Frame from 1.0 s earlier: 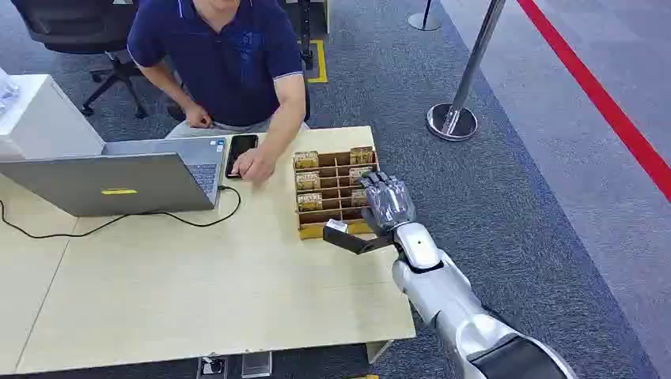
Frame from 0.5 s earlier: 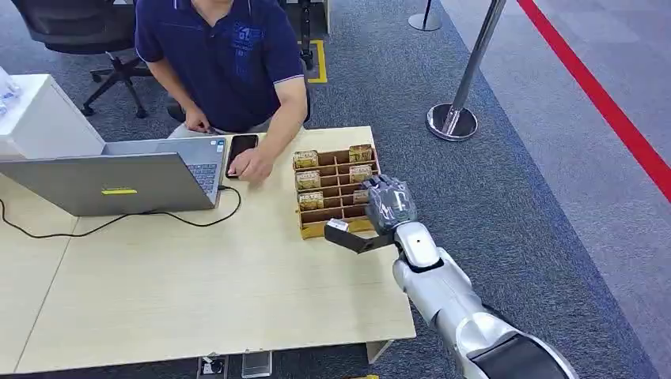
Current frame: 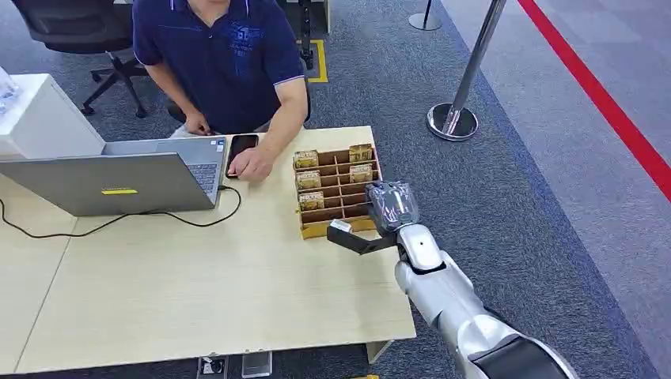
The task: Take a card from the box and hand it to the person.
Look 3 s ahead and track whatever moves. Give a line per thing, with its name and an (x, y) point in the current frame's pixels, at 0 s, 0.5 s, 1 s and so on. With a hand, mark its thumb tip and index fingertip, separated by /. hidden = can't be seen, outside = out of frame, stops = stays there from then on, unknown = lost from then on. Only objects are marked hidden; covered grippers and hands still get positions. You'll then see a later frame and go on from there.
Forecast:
small gold printed card: (369, 200) (369, 200) (369, 199) (377, 177) (356, 174) (334, 171) (321, 169)
human hand on the left: (234, 163)/(229, 174) (232, 163)/(226, 173) (235, 161)/(230, 172) (313, 128)/(322, 173) (320, 137)/(328, 170) (326, 145)/(333, 168) (330, 151)/(337, 166)
right five-fingered robot hand: (370, 206)/(368, 192) (370, 204)/(370, 194) (369, 203)/(369, 194) (375, 183)/(375, 172) (354, 181)/(357, 161) (332, 179)/(338, 150) (319, 178)/(327, 143)

